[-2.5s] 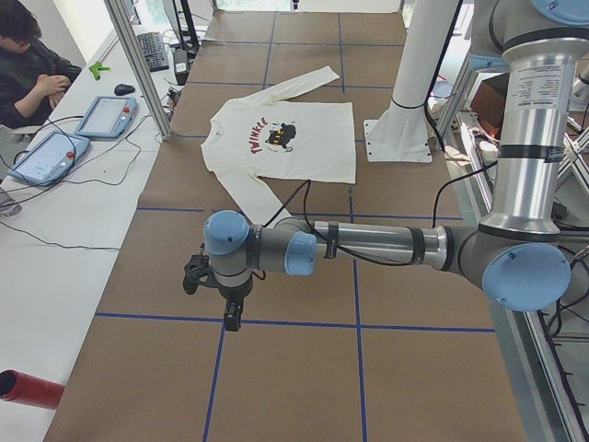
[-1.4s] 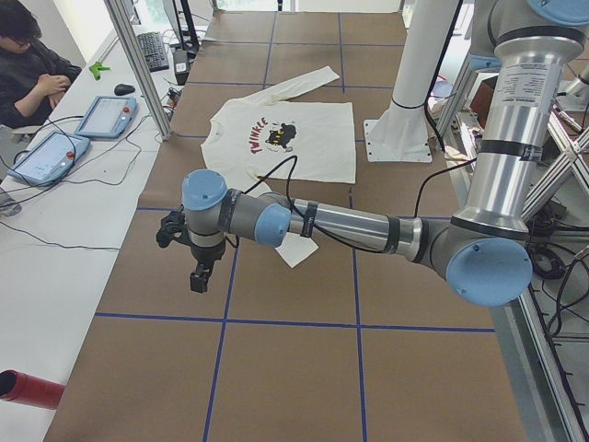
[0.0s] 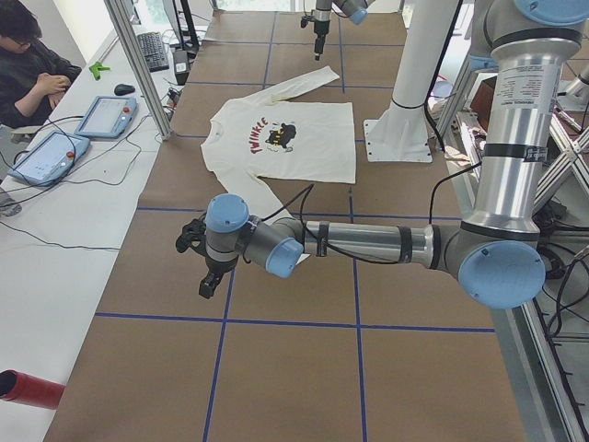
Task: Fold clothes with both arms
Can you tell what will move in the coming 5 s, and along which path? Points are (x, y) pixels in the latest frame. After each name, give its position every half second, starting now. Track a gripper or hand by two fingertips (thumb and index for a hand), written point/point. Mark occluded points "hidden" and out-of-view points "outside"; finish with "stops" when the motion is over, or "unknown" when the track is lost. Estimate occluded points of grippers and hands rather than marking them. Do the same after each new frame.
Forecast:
hand on the left: (64, 79)/(69, 85) (64, 79)/(69, 85) (64, 79)/(69, 85) (64, 79)/(68, 84) (62, 78)/(66, 83) (58, 76)/(61, 81) stops
hand on the right: (61, 92)/(54, 106) (61, 92)/(54, 106) (61, 92)/(54, 106) (61, 91)/(54, 105) (60, 89)/(55, 102) (59, 85)/(56, 96) (58, 80)/(57, 90) stops
robot's right gripper: (317, 61)/(321, 54) (327, 67)/(330, 59) (326, 72)/(329, 63) (327, 73)/(330, 64) (331, 75)/(334, 66) (331, 76)/(334, 66) (332, 76)/(333, 70) (332, 74)/(332, 73) (326, 73)/(326, 72) (298, 82)/(298, 82) (264, 86)/(264, 86)

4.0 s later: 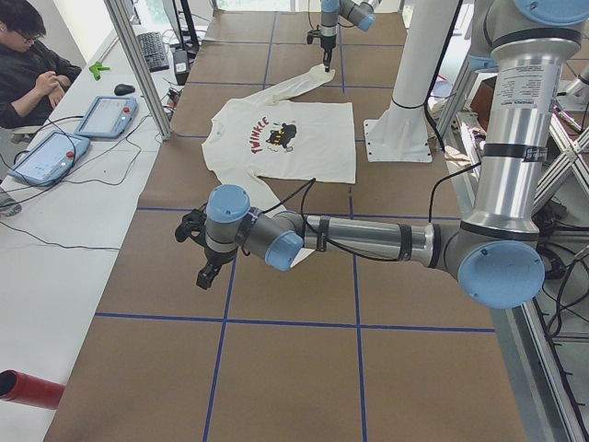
robot's left gripper: (208, 284)/(226, 259) (207, 284)/(225, 259) (207, 285)/(225, 259) (207, 286)/(226, 260) (207, 286)/(225, 261) (208, 287)/(226, 262) (208, 289)/(226, 263) (208, 289)/(225, 263) (209, 282)/(224, 256) (227, 258)/(233, 231) (269, 233)/(264, 210)
robot's right gripper: (328, 72)/(328, 72) (301, 81)/(301, 81) (266, 86)/(266, 85) (237, 93)/(237, 93) (214, 115)/(214, 115) (219, 131)/(219, 131) (229, 140)/(229, 140) (231, 144)/(233, 143) (230, 141)/(236, 139) (239, 113)/(246, 108) (259, 79)/(261, 69)

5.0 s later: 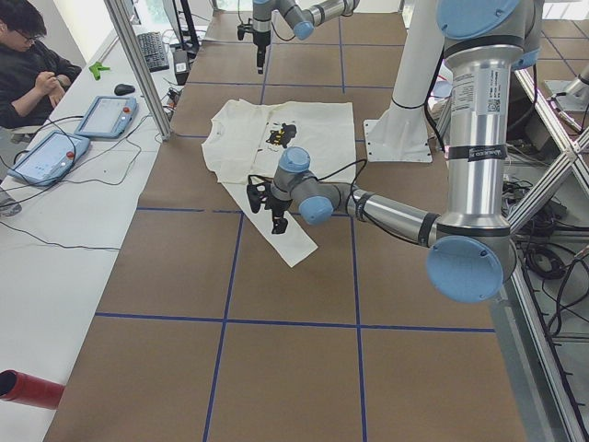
robot's left gripper: (272, 232)/(266, 210) (292, 252)/(283, 231) (301, 262)/(291, 242) (301, 265)/(292, 245) (301, 264)/(293, 247) (299, 261)/(294, 251) (299, 260)/(295, 252) (298, 258)/(296, 253) (297, 251)/(297, 250) (301, 231)/(301, 231) (280, 195)/(280, 194)
robot's right gripper: (260, 76)/(262, 66) (271, 64)/(271, 54) stops

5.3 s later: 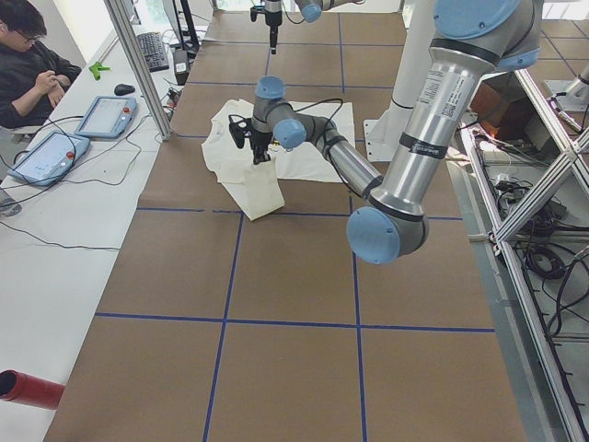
robot's left gripper: (253, 160)/(253, 159) (223, 120)/(222, 120) (224, 90)/(224, 90) (232, 93)/(232, 92) (241, 92)/(240, 90) (248, 100)/(242, 82) (257, 114)/(252, 95) (274, 139)/(273, 120) (281, 145)/(281, 125) stops
robot's right gripper: (275, 54)/(276, 45) (282, 47)/(283, 38) (282, 48)/(283, 38) (282, 49)/(283, 39) (281, 49)/(283, 40) (281, 49)/(282, 40) (282, 62)/(284, 53) (305, 87)/(308, 79) (333, 106)/(336, 96) (342, 110)/(344, 101) (343, 109)/(345, 103)

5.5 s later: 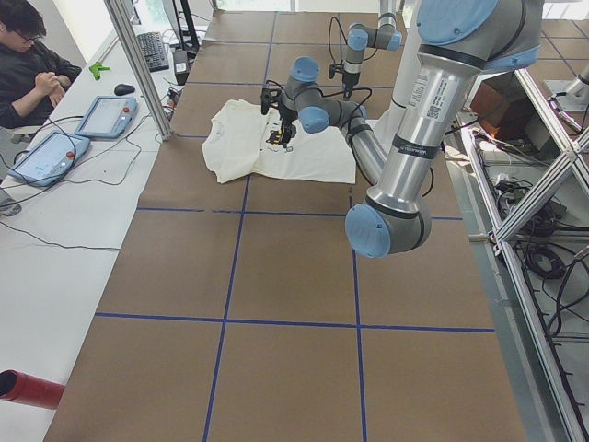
robot's left gripper: (281, 142)/(282, 121) (286, 151)/(285, 131) (322, 167)/(315, 150) (352, 182)/(342, 167) (356, 185)/(347, 171) (358, 186)/(349, 173) (358, 188)/(349, 175) (357, 188)/(349, 176) (355, 186)/(350, 179) (353, 182)/(352, 181) (353, 170)/(352, 169)

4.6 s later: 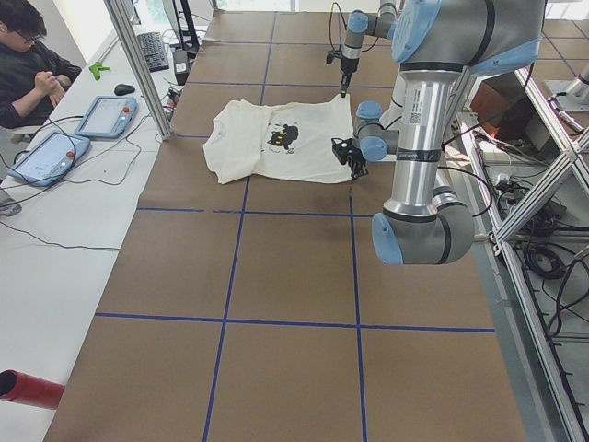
cream long-sleeve shirt: (280, 140) (284, 138) (290, 135) (306, 133) (310, 133) (301, 135) (291, 137) (286, 137) stops
hand on the right: (58, 79)/(56, 87) (60, 82)/(57, 92) (62, 84)/(57, 96) (61, 89)/(55, 101) (60, 89)/(55, 101) (60, 85)/(56, 96) (59, 80)/(57, 90) stops
robot's left gripper: (353, 180)/(352, 179) (353, 165)/(353, 165) (362, 153)/(362, 152) (387, 141)/(387, 140) (386, 136)/(386, 135) (348, 140)/(348, 139) (315, 141)/(314, 140) (285, 150)/(285, 149) (265, 164)/(264, 163) (259, 171)/(259, 170) (258, 171)/(258, 170)
robot's right gripper: (343, 98)/(343, 97) (344, 96)/(344, 96) (356, 85)/(356, 85) (371, 76)/(371, 76) (362, 76)/(362, 76) (334, 78)/(334, 78) (303, 80)/(303, 80) (283, 83)/(283, 82) (264, 90)/(264, 89) (259, 94)/(259, 94) (259, 94)/(259, 94)

